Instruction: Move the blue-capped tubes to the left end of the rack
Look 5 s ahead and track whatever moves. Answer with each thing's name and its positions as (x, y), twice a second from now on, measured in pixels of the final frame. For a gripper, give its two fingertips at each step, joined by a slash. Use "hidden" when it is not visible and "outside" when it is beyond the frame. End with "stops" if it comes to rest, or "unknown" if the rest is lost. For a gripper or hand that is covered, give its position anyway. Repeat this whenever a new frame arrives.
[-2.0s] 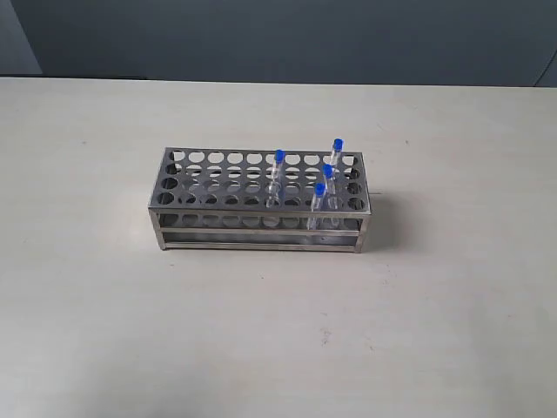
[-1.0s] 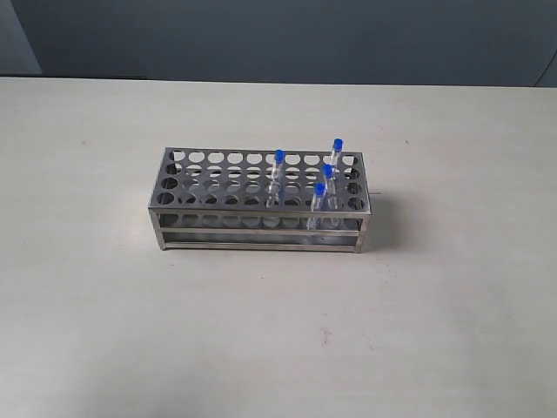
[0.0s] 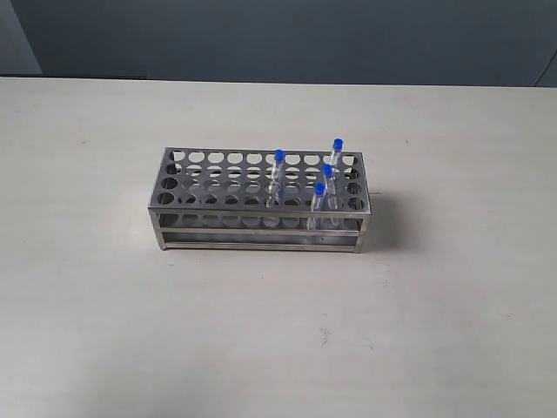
blue-capped clear tube: (316, 207) (316, 207) (316, 207) (316, 207) (314, 191) (267, 136) (211, 116) (179, 142) (177, 159) (177, 162) (177, 164)
robot's right gripper: outside (402, 8)/(404, 8) (326, 140)/(341, 133) (298, 202)/(325, 189) (306, 200)/(316, 195) (258, 119)/(270, 112) (184, 96)/(194, 90) (164, 121)/(173, 115) (164, 149)/(173, 143) (145, 165)/(172, 150) (137, 134)/(172, 120)

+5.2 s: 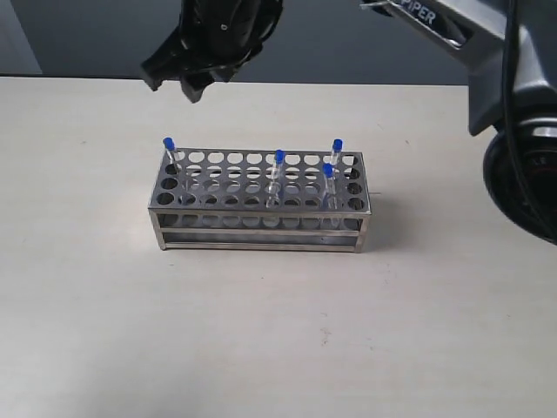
blue-capped clear tube: (275, 178) (275, 178) (275, 178) (251, 169) (212, 153) (182, 150) (175, 167) (178, 179) (174, 176) stops
robot's right gripper: (180, 104)/(214, 86) (256, 166)/(286, 148) (271, 183)/(280, 178) (271, 154)/(281, 148) (255, 129)/(265, 121) (179, 127)/(188, 118) (178, 159)/(186, 151) (174, 171)/(182, 163) (155, 169)/(164, 162) (145, 184)/(172, 165) (200, 114)/(230, 93)

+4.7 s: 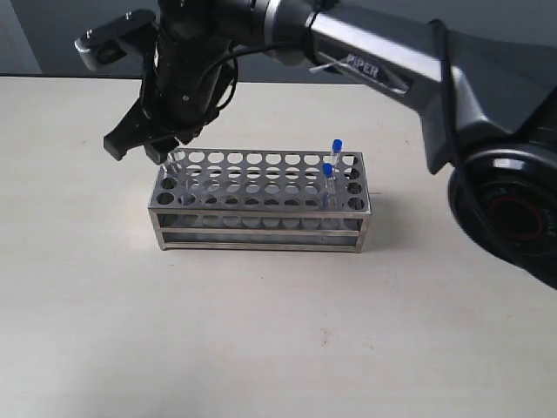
blue-capped clear tube: (331, 194) (331, 194) (331, 195) (332, 168) (253, 134) (179, 139) (176, 169) (174, 183) (175, 189) stops
robot's right gripper: (147, 164)/(176, 146) (272, 131)/(301, 114) (309, 196)/(337, 178) (319, 160)/(330, 154) (261, 115)/(273, 108) (166, 119)/(177, 113) (164, 155)/(174, 149) (155, 172)/(166, 166) (138, 186)/(166, 174) (151, 140)/(183, 126) (278, 105)/(308, 90)

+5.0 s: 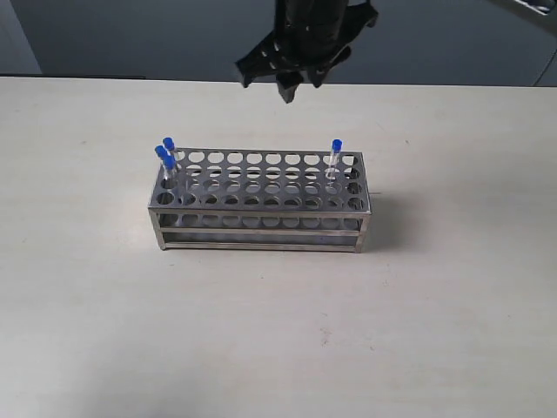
blue-capped clear tube: (334, 164) (334, 164) (332, 165) (317, 155) (289, 135) (197, 159) (172, 182) (169, 195) (167, 206) stops
robot's right gripper: (278, 105)/(308, 90) (313, 151)/(341, 140) (319, 165)/(333, 160) (321, 152)/(331, 148) (293, 121)/(304, 116) (171, 146)/(183, 140) (160, 169)/(171, 162) (157, 190)/(167, 184) (145, 202)/(155, 196) (127, 219)/(160, 201) (136, 198)/(174, 179)

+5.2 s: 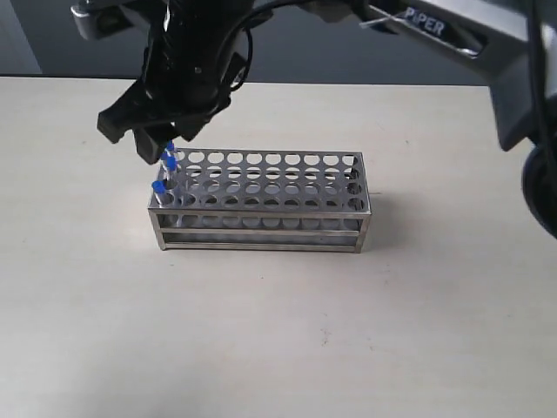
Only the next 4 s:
robot's right gripper: (137, 166)/(176, 145) outside outside outside outside outside outside stops

